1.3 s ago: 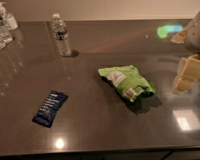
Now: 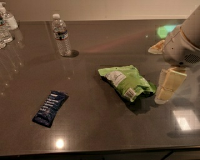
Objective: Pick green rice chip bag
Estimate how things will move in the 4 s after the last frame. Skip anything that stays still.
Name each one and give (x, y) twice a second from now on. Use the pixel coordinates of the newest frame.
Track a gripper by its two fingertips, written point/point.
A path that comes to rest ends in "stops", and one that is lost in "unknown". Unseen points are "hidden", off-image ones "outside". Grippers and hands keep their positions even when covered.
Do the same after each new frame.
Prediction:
green rice chip bag: (127, 82) (127, 82) (127, 82) (127, 82) (127, 82) (128, 80) (130, 76) (132, 70) (135, 61)
robot gripper: (159, 102)/(149, 51) (150, 109)/(142, 59) (143, 114)/(137, 66) (139, 115)/(134, 68) (136, 110)/(134, 73) (136, 98)/(135, 79) (139, 87)/(138, 75) (144, 77)/(142, 67) (150, 67)/(147, 58)

